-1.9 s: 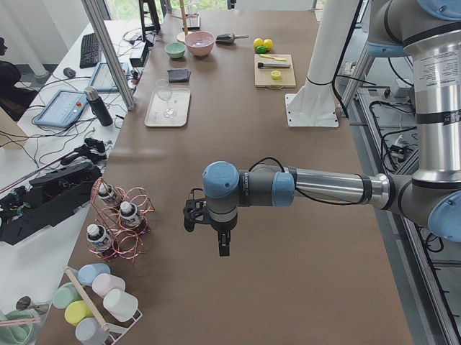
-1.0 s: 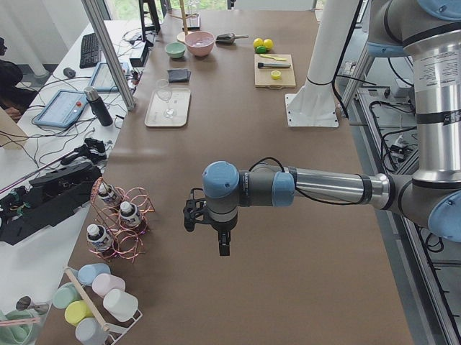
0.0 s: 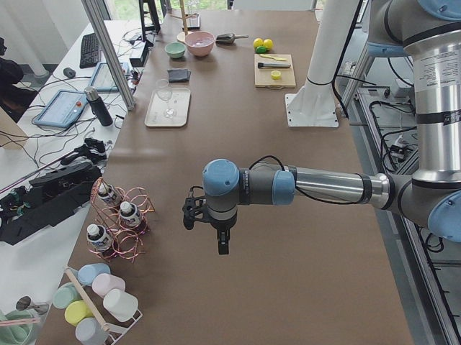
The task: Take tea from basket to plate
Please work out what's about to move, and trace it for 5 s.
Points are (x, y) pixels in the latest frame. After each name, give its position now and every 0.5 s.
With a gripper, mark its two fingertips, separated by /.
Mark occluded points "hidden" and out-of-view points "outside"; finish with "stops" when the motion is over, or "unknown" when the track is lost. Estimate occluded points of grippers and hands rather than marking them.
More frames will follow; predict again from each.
copper wire basket: (122, 221) (122, 221) (122, 221) (122, 221) (122, 221) (123, 221) (123, 221) (123, 221) (125, 215) (165, 174) (202, 135)
tea bottle: (110, 196) (110, 196) (110, 196) (110, 196) (110, 196) (110, 196) (111, 196) (111, 196) (114, 188) (154, 152) (193, 117)
tea bottle: (133, 217) (133, 217) (133, 217) (133, 217) (133, 217) (133, 217) (133, 217) (133, 217) (136, 207) (174, 168) (210, 130)
tea bottle: (102, 241) (102, 241) (102, 241) (102, 241) (102, 241) (102, 241) (102, 240) (102, 240) (104, 232) (147, 190) (188, 149)
robot's left gripper: (224, 250)/(224, 224) (223, 250)/(223, 223) (209, 239)/(200, 214) (160, 208)/(140, 189) (132, 198)/(103, 187) (116, 195)/(87, 186) (113, 198)/(88, 190) (106, 194)/(94, 190) (97, 181)/(90, 179) (139, 141)/(133, 138) (193, 93)/(188, 92)
robot's right gripper: (233, 11)/(235, 7) (233, 11)/(234, 6) (233, 10)/(234, 5) (232, 10)/(233, 5) (228, 10)/(228, 6) (223, 20)/(218, 16) (215, 25)/(207, 22) (214, 35)/(204, 31) (218, 43)/(205, 40) (223, 39)/(208, 36) (225, 39)/(210, 36)

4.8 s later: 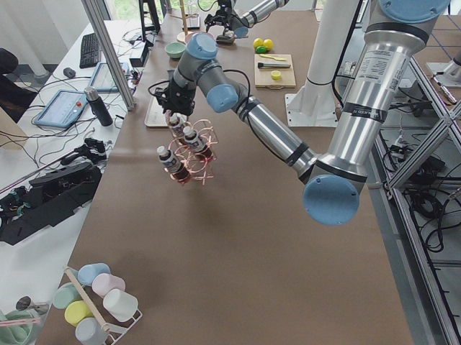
copper wire basket: (189, 149) (217, 118) (241, 89) (236, 92) stops
tea bottle: (179, 130) (207, 103) (232, 78) (227, 81) (224, 82) (225, 83) (225, 83) (225, 83) (225, 83) (225, 82) (225, 79)
tea bottle: (197, 144) (224, 114) (248, 87) (243, 90) stops
tea bottle: (174, 165) (204, 133) (231, 104) (226, 105) stops
robot's left gripper: (170, 115)/(164, 113) (215, 73)/(210, 72) (232, 60)/(227, 58) (232, 59)/(227, 57) (230, 65)/(226, 63) stops
robot's right gripper: (225, 38)/(209, 34) (226, 40)/(211, 37) (229, 42)/(213, 39) (230, 41)/(214, 38) (228, 41)/(212, 38) (230, 46)/(214, 43) (234, 58)/(218, 57) (234, 68)/(218, 67) (233, 73)/(217, 72) (233, 75)/(218, 74) (227, 76)/(221, 75)

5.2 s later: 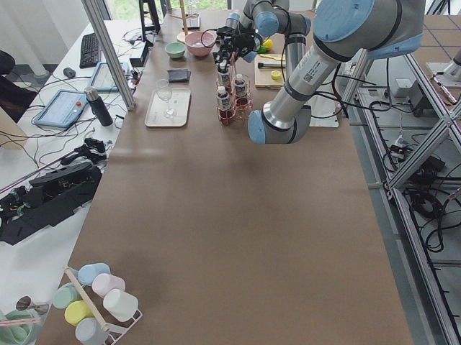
copper wire basket: (234, 94) (233, 93) (232, 93) (226, 98) (209, 119) (188, 145) (164, 176) (140, 207) (131, 218) stops
tea bottle: (225, 78) (213, 65) (201, 51) (189, 44) (174, 53) (166, 62) (170, 70) (174, 78) (175, 81) stops
tea bottle: (241, 91) (240, 90) (239, 90) (234, 95) (216, 117) (197, 142) (174, 172) (151, 203) (143, 214) stops
tea bottle: (224, 105) (223, 105) (221, 104) (215, 111) (195, 135) (173, 162) (146, 194) (118, 227) (109, 239) stops
robot's left gripper: (233, 63)/(229, 61) (234, 64)/(229, 62) (233, 64)/(229, 62) (228, 61)/(223, 60) (212, 77)/(207, 75) (163, 120)/(157, 118) (117, 174)/(110, 172) (113, 192)/(95, 186) (128, 185)/(101, 176) (159, 203)/(138, 188) (188, 232)/(178, 209)
robot's right gripper: (226, 74)/(220, 73) (224, 62)/(218, 62) (211, 41)/(205, 41) (184, 25)/(178, 23) (160, 31)/(156, 29) (161, 55)/(158, 52) (168, 66)/(164, 64) (170, 69)/(167, 67) (171, 70)/(168, 68) (175, 70)/(167, 63) (172, 60)/(163, 53)

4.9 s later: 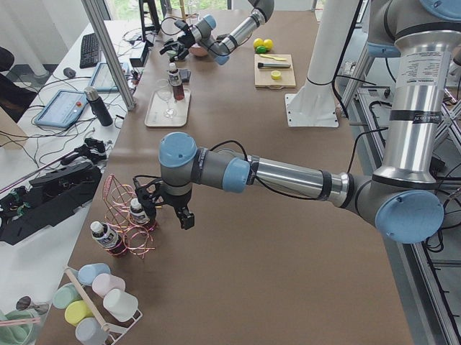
robot's left gripper: (183, 226)/(171, 204) (201, 246)/(199, 221) (217, 240)/(218, 229) (221, 240)/(222, 232) (223, 240)/(225, 231) (224, 238)/(225, 231) (223, 247)/(227, 223) (224, 249)/(228, 223) (223, 249)/(227, 222) (223, 246)/(227, 221) (225, 238)/(226, 230)
robot's right gripper: (172, 62)/(162, 55) (182, 54)/(171, 49) (191, 55)/(182, 51) (209, 47)/(204, 44) (217, 36)/(218, 32) (227, 29)/(230, 23) (237, 18)/(238, 12) (243, 16)/(244, 10) stops

